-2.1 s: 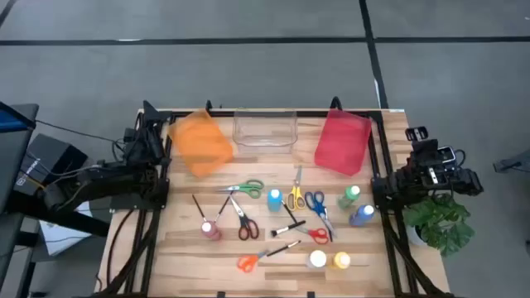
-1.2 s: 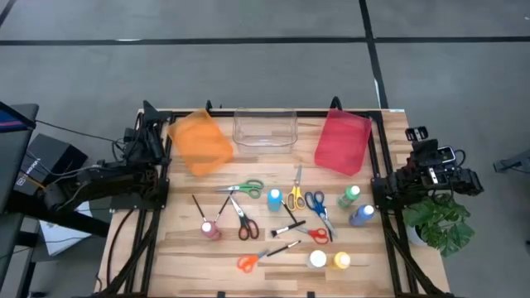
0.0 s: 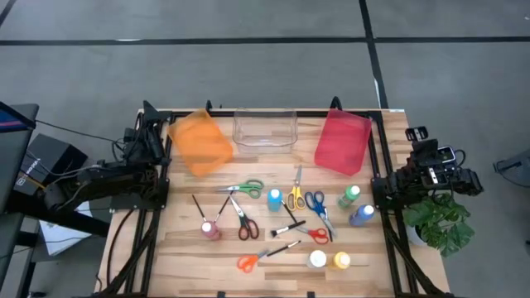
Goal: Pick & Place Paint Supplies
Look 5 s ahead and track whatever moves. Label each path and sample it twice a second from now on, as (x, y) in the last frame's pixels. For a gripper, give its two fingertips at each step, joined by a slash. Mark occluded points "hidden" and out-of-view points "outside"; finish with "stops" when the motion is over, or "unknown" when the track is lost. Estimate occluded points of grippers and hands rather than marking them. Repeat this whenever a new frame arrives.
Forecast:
robot's left gripper: (142, 113)/(146, 101) (142, 113)/(145, 101) (161, 103)/(148, 98) (204, 126)/(192, 144) (196, 119)/(189, 138) (184, 124)/(183, 139) (187, 141)/(182, 156) (185, 157)/(176, 176) (190, 160)/(178, 177) (186, 152)/(170, 166) (186, 151)/(167, 163)
robot's right gripper: (435, 141)/(435, 140) (435, 141)/(435, 140) (435, 141)/(435, 140) (435, 141)/(435, 140) (435, 141)/(435, 140) (435, 141)/(435, 140) (390, 133)/(390, 132) (347, 144)/(347, 144) (348, 143)/(347, 143) (364, 123)/(367, 118) (350, 118)/(359, 109)

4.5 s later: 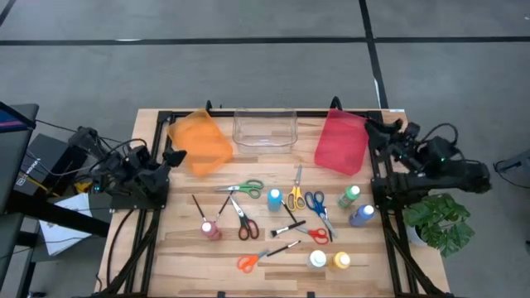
robot's left gripper: (186, 152)/(170, 166) (186, 151)/(167, 163) (187, 147)/(170, 154) (189, 143)/(178, 149) (184, 138)/(171, 155) (152, 111)/(151, 118) (164, 141)/(164, 141) (199, 166)/(199, 166) (177, 140)/(177, 140) (169, 154)/(169, 154) (203, 183)/(203, 183)
robot's right gripper: (364, 123)/(367, 118) (350, 118)/(359, 109) (349, 119)/(357, 110) (347, 121)/(355, 112) (347, 121)/(355, 112) (346, 125)/(353, 116) (346, 126)/(353, 116) (346, 127)/(353, 117) (350, 130)/(356, 120) (369, 124)/(374, 114) (380, 118)/(385, 109)

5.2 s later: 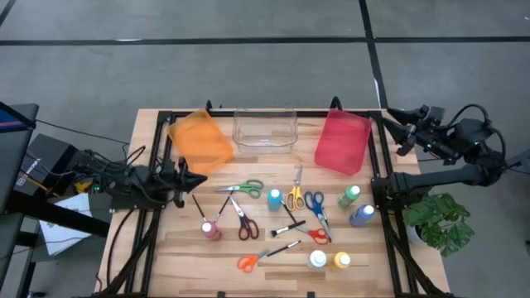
robot's left gripper: (206, 177)/(206, 177) (198, 160)/(198, 160) (184, 149)/(184, 149) (180, 146)/(180, 147) (148, 140)/(148, 140) (154, 164)/(154, 164) (188, 187)/(188, 187) (207, 177)/(207, 177) (207, 159)/(207, 159) (205, 134)/(205, 134) (230, 133)/(231, 133)
robot's right gripper: (381, 119)/(386, 110) (381, 122)/(386, 112) (381, 122)/(386, 112) (381, 122)/(386, 112) (381, 122)/(386, 112) (381, 122)/(385, 112) (381, 121)/(386, 112) (379, 131)/(382, 121) (365, 146)/(366, 143) (360, 150)/(360, 150) (362, 142)/(362, 142)

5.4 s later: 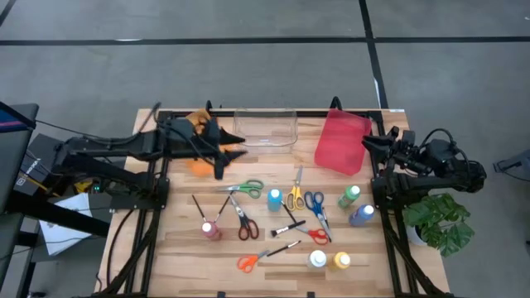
light blue paint bottle: (274, 200) (274, 200) (274, 200) (274, 200) (274, 200) (274, 200) (275, 200) (275, 198) (273, 185) (239, 151) (204, 118)
robot's left gripper: (247, 141)/(249, 151) (281, 162)/(281, 180) (289, 188)/(288, 205) (281, 187)/(282, 204) (280, 188)/(280, 199) (279, 187)/(280, 201) (279, 188)/(279, 201) (279, 191)/(279, 197) (277, 181)/(278, 187) (232, 127)/(236, 132) (196, 105)/(202, 107)

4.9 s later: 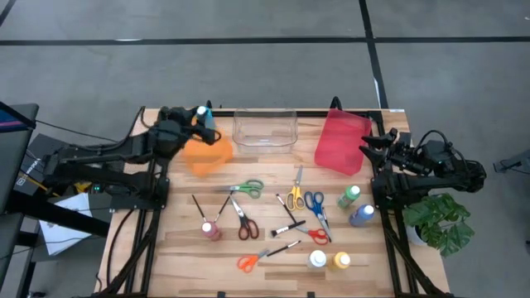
robot's left gripper: (201, 106)/(207, 109) (194, 106)/(200, 107) (193, 107)/(199, 108) (193, 106)/(199, 107) (195, 106)/(201, 108) (190, 104)/(206, 108) (184, 96)/(200, 101) (196, 102)/(210, 111) (229, 132)/(237, 149) (227, 197)/(228, 212) (214, 210)/(217, 226)

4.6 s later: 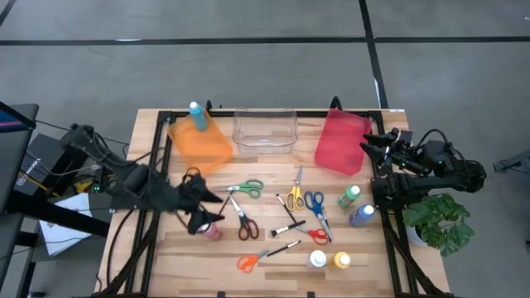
red paint bottle: (211, 231) (211, 231) (211, 231) (211, 231) (211, 230) (212, 223) (216, 207) (223, 191) (217, 166) (202, 134) (186, 118)
robot's left gripper: (224, 202)/(225, 217) (215, 212)/(217, 229) (213, 221)/(216, 240) (209, 221)/(215, 239) (209, 218)/(214, 232) (210, 215)/(212, 220) (212, 191)/(215, 195) (215, 174)/(217, 178) (211, 146)/(214, 149) (192, 119)/(198, 121) (171, 105)/(178, 105)

